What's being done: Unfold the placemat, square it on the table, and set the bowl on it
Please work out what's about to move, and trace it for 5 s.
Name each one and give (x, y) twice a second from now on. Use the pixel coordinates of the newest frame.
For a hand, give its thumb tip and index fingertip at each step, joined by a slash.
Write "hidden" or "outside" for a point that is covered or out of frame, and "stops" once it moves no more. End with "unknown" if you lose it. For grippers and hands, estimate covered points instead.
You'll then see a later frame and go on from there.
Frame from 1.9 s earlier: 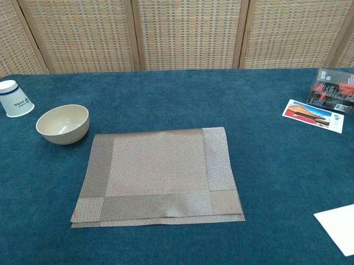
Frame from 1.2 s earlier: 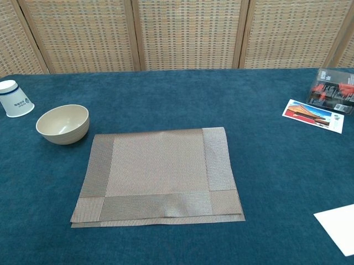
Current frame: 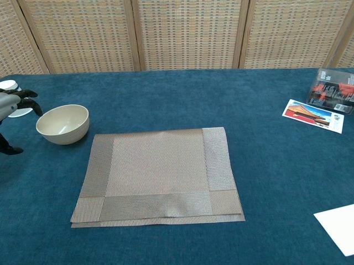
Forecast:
beige bowl: (63, 124) (63, 124) (63, 127) (48, 122) (10, 132) hidden hidden (0, 151) stops
left robot hand: (22, 150)/(41, 115) (48, 152)/(61, 127) (57, 150)/(62, 133) (40, 145)/(43, 132) outside outside outside (0, 171)/(18, 135) (39, 198)/(54, 170) (65, 220)/(78, 199) (63, 222)/(76, 202)

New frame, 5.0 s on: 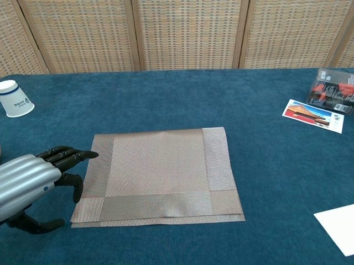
brown woven placemat: (159, 177) (159, 177) (163, 173) (165, 172) (165, 171) (167, 170) (167, 170) (165, 171) (161, 166) (161, 157) (161, 153)
left robot hand: (63, 222)/(76, 202) (71, 223)/(84, 203) (78, 220)/(89, 204) (81, 215)/(90, 205) (85, 210)/(93, 200) (93, 211)/(97, 208) (93, 200)/(96, 197) (96, 161)/(99, 158) (109, 98)/(112, 93) (103, 74)/(105, 71) (100, 68)/(102, 65)

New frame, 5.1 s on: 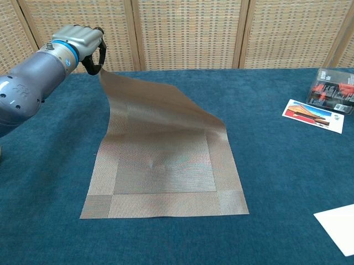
brown woven placemat: (161, 152) (165, 141) (166, 149) stops
left robot hand: (99, 67)/(101, 65) (106, 73)/(114, 34) (81, 78)/(89, 31) (45, 89)/(55, 34) outside outside outside outside outside outside outside
right robot hand: outside outside outside outside outside outside (262, 220)/(221, 148) (257, 218)/(221, 151) (255, 216)/(222, 153) (253, 216)/(222, 157) (246, 218)/(217, 159)

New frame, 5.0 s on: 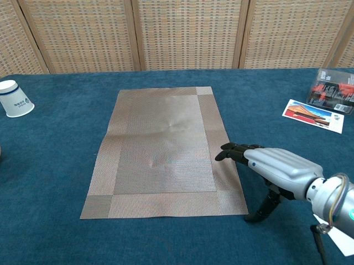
brown woven placemat: (166, 149) (165, 149) (164, 148) (165, 148) (165, 148) (167, 148) (174, 149) (216, 148) (236, 147) (239, 148) (240, 151)
right robot hand: (246, 218)/(217, 159) (231, 211)/(204, 153) (217, 197)/(199, 146) (212, 201)/(199, 172) (209, 197)/(205, 180) (218, 185)/(215, 178) (234, 176)/(231, 171) (301, 142)/(293, 135) (331, 122)/(321, 116) (338, 122)/(324, 94) outside

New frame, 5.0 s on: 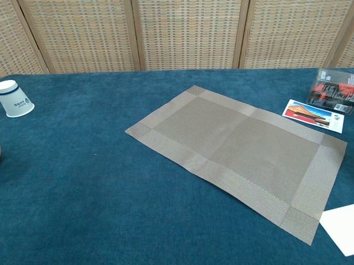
brown woven placemat: (240, 151) (240, 151) (240, 151) (240, 151) (240, 151) (240, 151) (243, 151) (251, 152) (252, 153) (246, 154) (233, 158)
left robot hand: outside outside (43, 114)/(67, 50) (89, 121)/(113, 69) (111, 133)/(135, 88) (125, 137)/(148, 96) (133, 136)/(155, 102) (143, 133)/(159, 112) (145, 130)/(153, 121) (140, 125)/(145, 119) (129, 131)/(134, 126)

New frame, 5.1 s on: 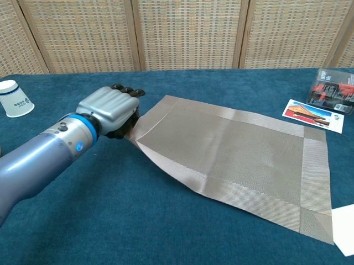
beige bowl: (0, 151) hidden (0, 151) hidden (0, 151) (0, 151) (0, 151) (0, 150) (2, 141) (33, 129) (107, 123)
brown woven placemat: (230, 158) (198, 172) (187, 177) (185, 179) stops
left robot hand: (126, 133)/(132, 128) (85, 172)/(92, 169) (75, 193)/(93, 173) (53, 197)/(91, 140) (0, 179)/(31, 124) outside outside outside outside outside (91, 146)/(95, 139)

